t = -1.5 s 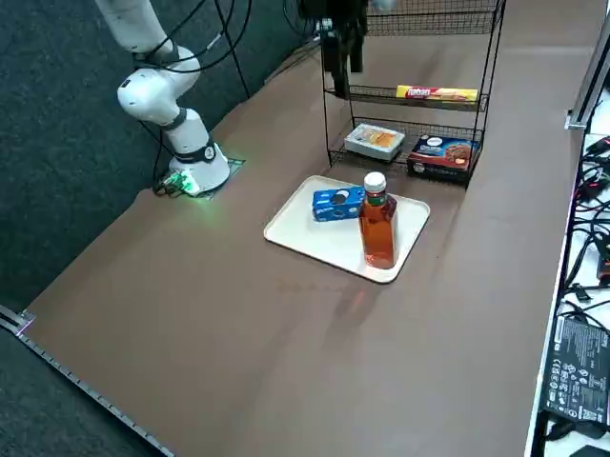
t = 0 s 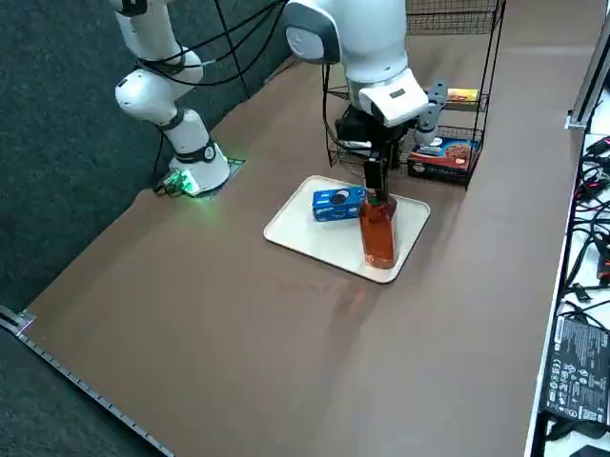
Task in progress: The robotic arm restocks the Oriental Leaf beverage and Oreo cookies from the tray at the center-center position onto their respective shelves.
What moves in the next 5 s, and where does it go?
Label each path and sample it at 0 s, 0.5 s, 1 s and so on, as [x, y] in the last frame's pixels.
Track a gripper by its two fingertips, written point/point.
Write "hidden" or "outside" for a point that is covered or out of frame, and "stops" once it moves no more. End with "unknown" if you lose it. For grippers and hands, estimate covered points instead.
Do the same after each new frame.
amber tea bottle with white cap: [377, 223] [377, 223] [377, 223] [377, 223] [377, 223] [377, 223] [377, 221] [373, 198] [367, 153] [364, 115] [361, 78]
gripper: [382, 196]/[394, 165] [373, 207]/[387, 176] [369, 205]/[385, 176] [368, 201]/[383, 177] [366, 203]/[381, 180] [367, 203]/[381, 183] [368, 201]/[379, 185] [365, 186]/[376, 169] [356, 122]/[368, 103] [349, 89]/[361, 67] [338, 62]/[349, 36]

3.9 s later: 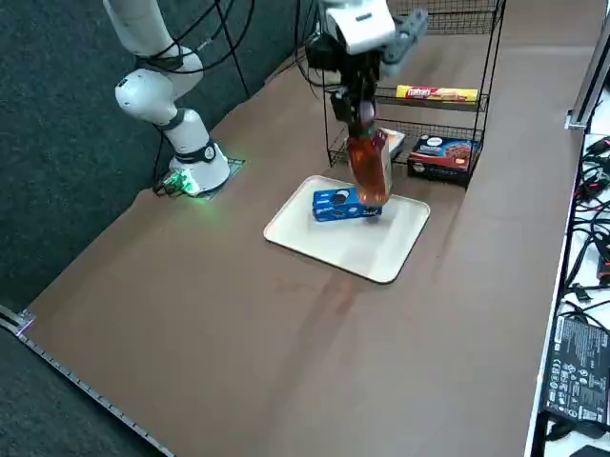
amber tea bottle with white cap: [368, 159] [365, 122] [361, 84] [360, 59] [363, 59] [366, 59] [367, 59] [366, 61] [369, 66] [372, 71] [374, 75]
gripper: [356, 134]/[368, 116] [351, 94]/[363, 73] [338, 67]/[350, 42] [338, 46]/[348, 18] [341, 53]/[351, 26] [352, 57]/[362, 33] [348, 56]/[359, 32] [348, 59]/[359, 36] [355, 67]/[365, 45] [357, 71]/[368, 50] [360, 71]/[370, 50]

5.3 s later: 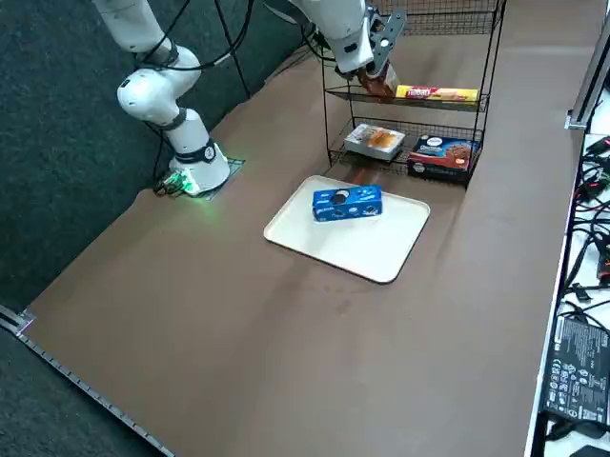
gripper: [359, 73]/[372, 47] [355, 76]/[373, 40] [350, 82]/[369, 45] [346, 86]/[365, 48] [330, 119]/[346, 84] [341, 158]/[347, 128] [347, 177]/[345, 150] [352, 195]/[349, 168] [351, 204]/[351, 178] [355, 204]/[355, 179] [355, 205]/[356, 180]

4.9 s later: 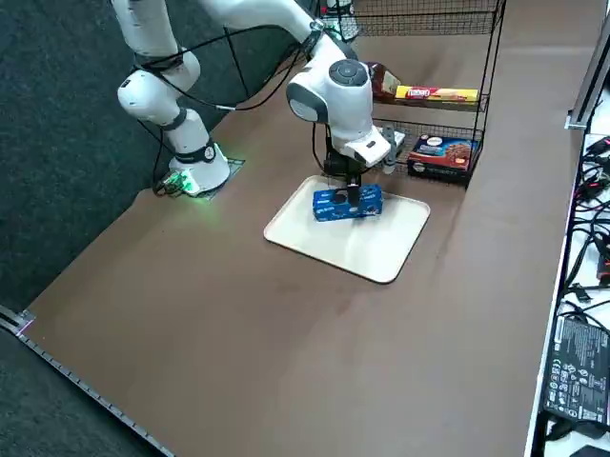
blue Oreo cookie box: [348, 203] [348, 202] [347, 202] [347, 202] [348, 202] [348, 174] [348, 132] [349, 89] [360, 26] hidden hidden
gripper: [355, 205]/[356, 180] [356, 205]/[356, 179] [354, 207]/[355, 181] [352, 212]/[353, 186] [353, 211]/[354, 193] [356, 203]/[357, 187] [356, 175]/[357, 156] [353, 109]/[356, 88] [362, 36]/[371, 12] outside outside

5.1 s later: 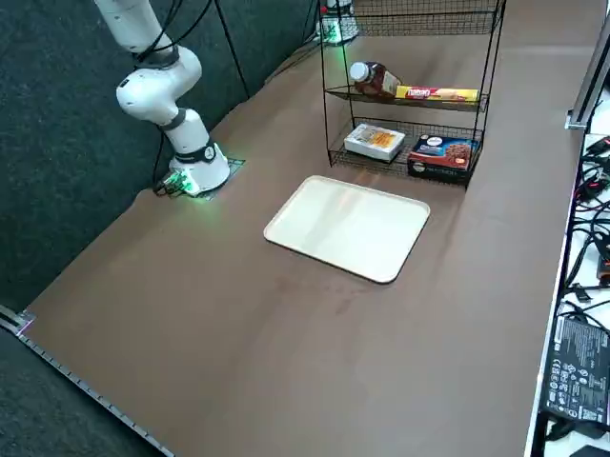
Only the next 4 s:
gripper: outside outside outside [383, 0]/outside [381, 6]/outside [367, 14]/outside [352, 32]/[362, 11] [336, 44]/[348, 24] [319, 50]/[334, 30]

